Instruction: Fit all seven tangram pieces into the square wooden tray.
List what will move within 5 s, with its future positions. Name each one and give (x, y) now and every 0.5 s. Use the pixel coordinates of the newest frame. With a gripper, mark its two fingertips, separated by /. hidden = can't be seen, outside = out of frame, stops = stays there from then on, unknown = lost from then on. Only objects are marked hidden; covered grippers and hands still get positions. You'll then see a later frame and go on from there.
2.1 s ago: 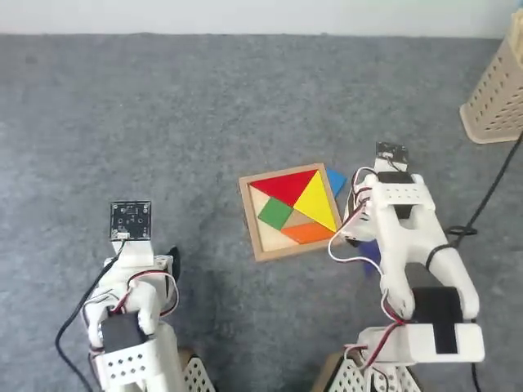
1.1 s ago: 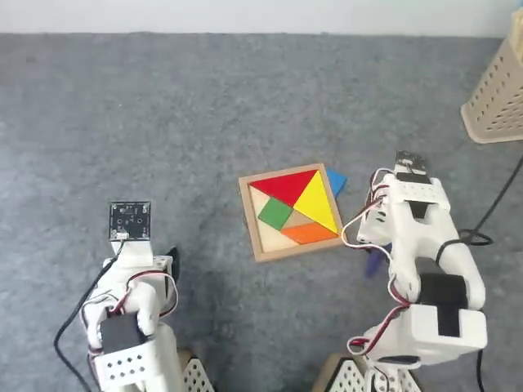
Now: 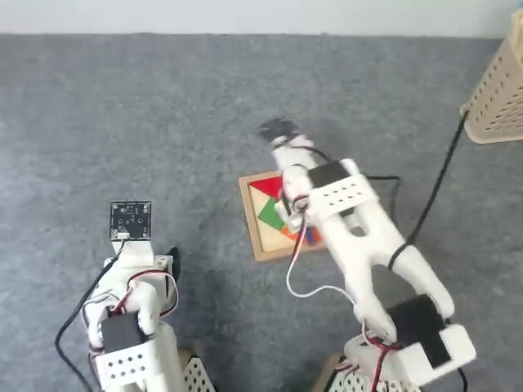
purple triangle piece: (314, 226) (294, 234) (294, 233) (294, 227) (293, 225) hidden hidden hidden hidden hidden (272, 235)
right gripper: (303, 227)/(323, 220) (284, 235)/(302, 224) (284, 234)/(302, 222) (283, 229)/(301, 217) (283, 227)/(300, 215) (281, 229)/(297, 216) (270, 237)/(285, 223) (267, 237)/(284, 222) (266, 235)/(285, 220) (269, 234)/(287, 220) (305, 207)/(325, 198)

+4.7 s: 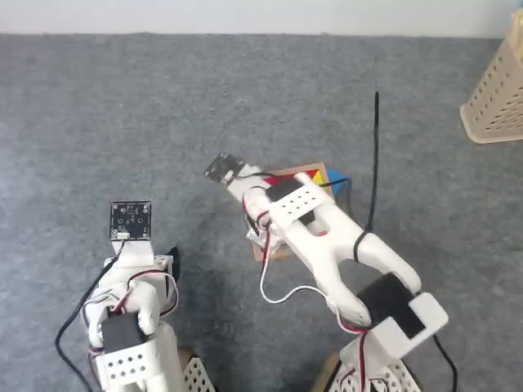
blue triangle piece: (336, 180) hidden (337, 182) (346, 184) (354, 185) (355, 187) (355, 189) (355, 188) (359, 188) (336, 195) hidden
right gripper: (270, 234)/(288, 220) (329, 189)/(351, 183) (330, 185)/(351, 179) (338, 185)/(358, 179) (346, 184)/(364, 180) (346, 185)/(364, 181) (347, 186)/(364, 184) (346, 185)/(364, 183) (351, 185)/(367, 183) (328, 194)/(344, 189) (266, 198)/(281, 191)

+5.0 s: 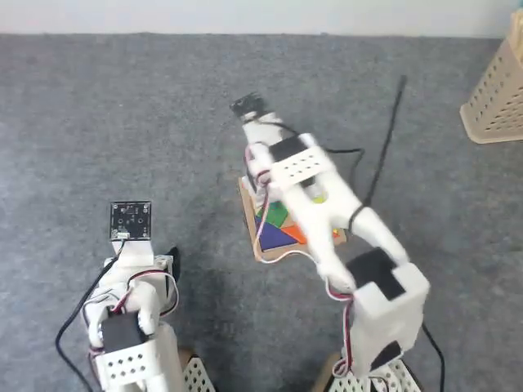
right gripper: (266, 198)/(281, 191) (257, 202)/(272, 195) (252, 202)/(268, 196) (251, 200)/(270, 193) (268, 197)/(287, 192) (295, 196)/(312, 193) (323, 194)/(338, 193) (335, 187)/(346, 187) (338, 178)/(345, 179) (342, 169)/(347, 170) (344, 159)/(348, 160)

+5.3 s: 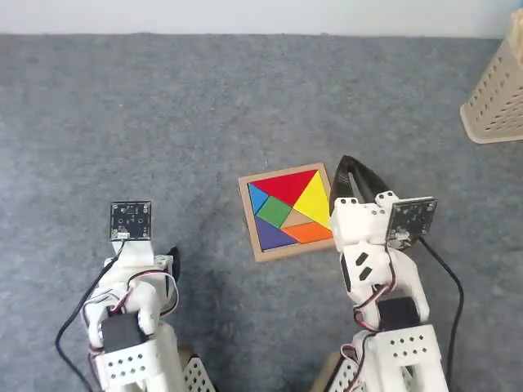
right gripper: (344, 155)/(349, 157) (348, 153)/(383, 167) (349, 153)/(397, 171) (388, 139)/(393, 140) (431, 140)/(437, 142) (415, 156)/(420, 157) (372, 204)/(379, 204) (359, 264)/(366, 264) stops

